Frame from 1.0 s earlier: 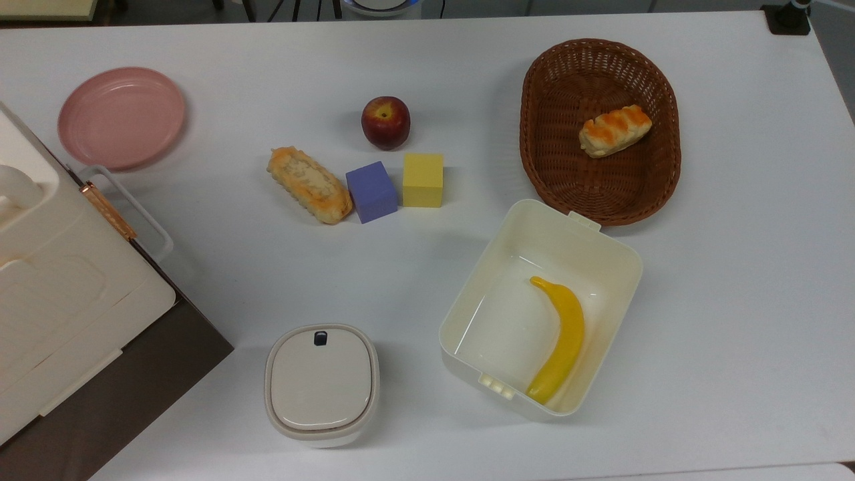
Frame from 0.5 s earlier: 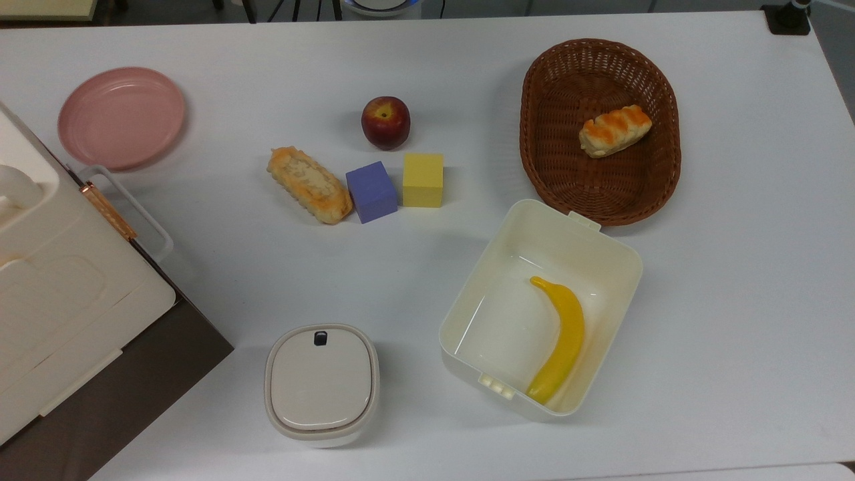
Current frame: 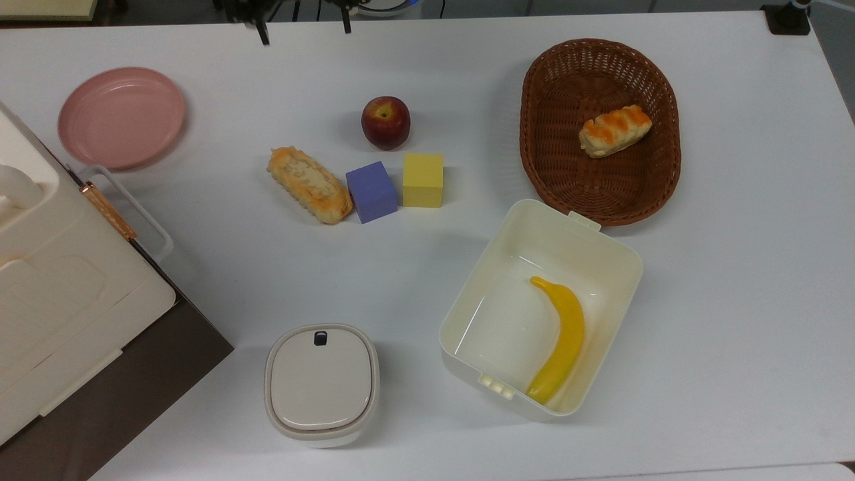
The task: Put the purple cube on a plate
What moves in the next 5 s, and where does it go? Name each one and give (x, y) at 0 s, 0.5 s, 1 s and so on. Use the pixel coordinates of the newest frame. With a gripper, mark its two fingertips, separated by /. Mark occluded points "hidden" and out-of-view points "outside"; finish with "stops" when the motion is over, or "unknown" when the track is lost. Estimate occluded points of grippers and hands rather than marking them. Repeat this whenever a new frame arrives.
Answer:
purple cube: (373, 191) (373, 191) (373, 191) (373, 191) (373, 191) (372, 192) (370, 196) (361, 191) (241, 149) (152, 99) (111, 97)
long golden bread pastry: (310, 184) (310, 184) (310, 184) (310, 184) (310, 184) (311, 185) (309, 186) (305, 186) (274, 184) (281, 173) (286, 168)
gripper: (270, 40)/(343, 30) (307, 139)/(368, 117) (348, 194)/(399, 169) (350, 204)/(399, 180) (334, 199)/(386, 176) (333, 198)/(385, 175) (343, 197)/(381, 180) (337, 187)/(370, 175) (220, 142)/(258, 134) (118, 86)/(156, 76) (81, 87)/(119, 76)

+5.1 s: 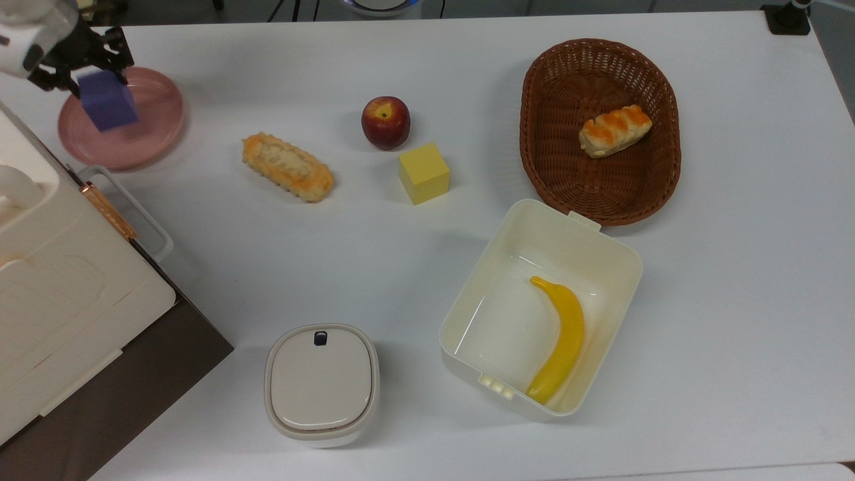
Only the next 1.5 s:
purple cube: (107, 100) (118, 128) stops
gripper: (81, 94)/(122, 83) (74, 99)/(132, 82) (116, 77)/(182, 71) (220, 72)/(291, 83)

